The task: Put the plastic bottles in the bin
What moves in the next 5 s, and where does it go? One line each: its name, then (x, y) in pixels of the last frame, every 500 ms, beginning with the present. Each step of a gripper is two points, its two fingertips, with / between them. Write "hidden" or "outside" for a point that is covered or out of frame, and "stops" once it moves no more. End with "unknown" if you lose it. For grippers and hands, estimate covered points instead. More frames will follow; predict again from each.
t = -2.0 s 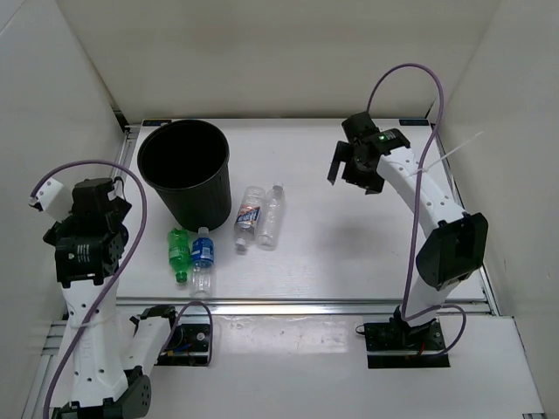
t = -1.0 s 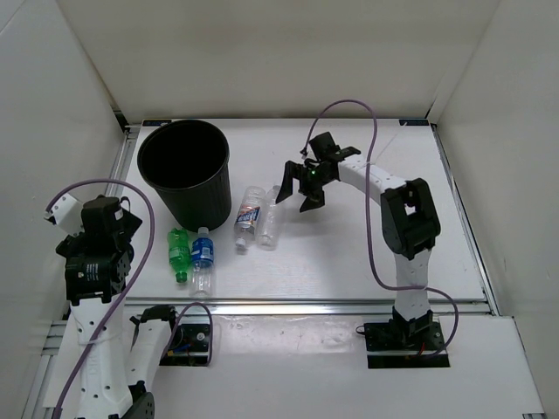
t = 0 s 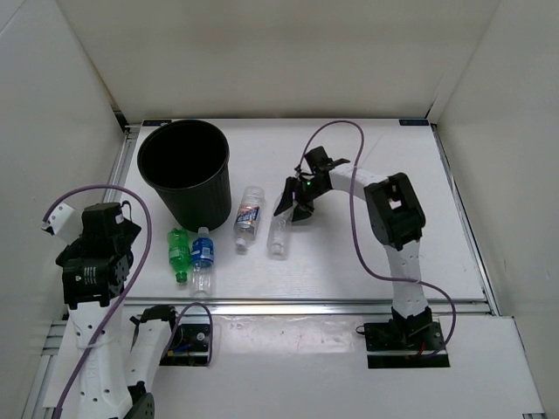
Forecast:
clear unlabeled bottle: (281, 225) (233, 126) (192, 145) (181, 177) (183, 182) stops
clear bottle with blue and orange label: (249, 217) (249, 217) (249, 217) (249, 217) (249, 217) (248, 217) (245, 217) (245, 218) (245, 218) (246, 218) (256, 207)
robot's left gripper: (99, 261)/(121, 229) (106, 264)/(127, 233) (107, 262)/(130, 233) (110, 260)/(133, 231) (110, 266)/(134, 237) (111, 269)/(135, 241) (114, 270)/(137, 241) (119, 266)/(142, 238) (119, 268)/(142, 240) (119, 273)/(142, 245) (119, 277)/(142, 248)
robot's right gripper: (275, 214)/(286, 221) (239, 95)/(249, 96) (188, 129)/(210, 127) (277, 140)/(296, 153) (248, 201)/(267, 217) (243, 206)/(261, 222) (264, 217)/(266, 218) (257, 202)/(279, 211) (241, 215)/(265, 219) (235, 217)/(261, 220) (255, 216)/(261, 217)

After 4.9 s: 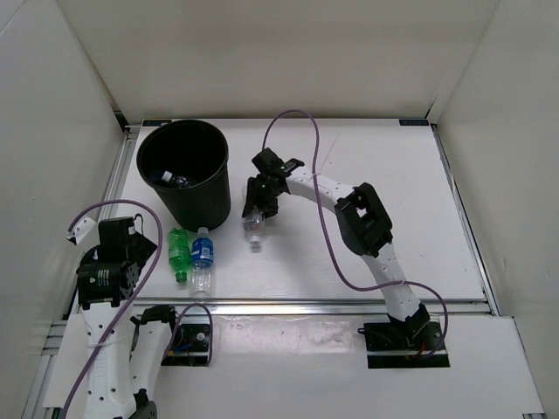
clear bottle with blue and orange label: (253, 216) (271, 161) (191, 133) (193, 149) (197, 166) stops
green bottle: (179, 254) (179, 254) (179, 254) (179, 254) (179, 254) (174, 251) (164, 245) (122, 200) (169, 150) hidden hidden
robot's left gripper: (119, 277)/(142, 248) (128, 281)/(147, 252) (137, 274)/(155, 245) (148, 271)/(164, 243) (163, 276)/(178, 249) (169, 272)/(183, 246) (173, 275)/(182, 256) (127, 218)/(135, 195) (165, 168)/(181, 142) (166, 204)/(186, 187) (199, 253)/(221, 240)
robot's right gripper: (247, 216)/(259, 219) (267, 170)/(281, 175) (185, 129)/(196, 129) (202, 124)/(229, 122) (237, 114)/(265, 111) (248, 120)/(275, 117) (260, 120)/(287, 118) (262, 128)/(288, 128) (266, 129)/(292, 129) (275, 129)/(300, 130) (276, 128)/(300, 130)

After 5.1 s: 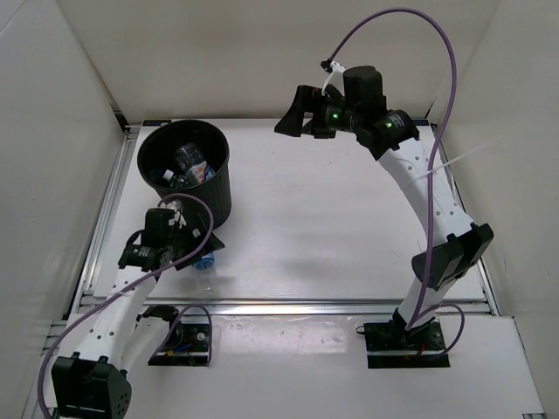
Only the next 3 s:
clear unlabeled bottle: (183, 182) (185, 180) (185, 180) (185, 180) (185, 169) hidden hidden
clear bottle with blue and orange label: (196, 167) (197, 163) (197, 163) (197, 163) (197, 153) (197, 144) (197, 143)
clear bottle with blue label: (204, 262) (209, 260) (205, 260) (207, 255) (190, 214) (173, 144) (179, 136)
black bin: (185, 174) (188, 170) (188, 170) (188, 170) (187, 162) (187, 155) (187, 154)
robot's left gripper: (200, 257)/(223, 245) (206, 256)/(230, 245) (199, 261)/(224, 249) (193, 280)/(219, 266) (193, 252)/(209, 240) (170, 176)/(185, 163) (162, 125)/(189, 106)
robot's right gripper: (276, 128)/(301, 130) (279, 127)/(304, 128) (280, 127)/(304, 129) (278, 129)/(302, 131) (280, 135)/(304, 138) stops

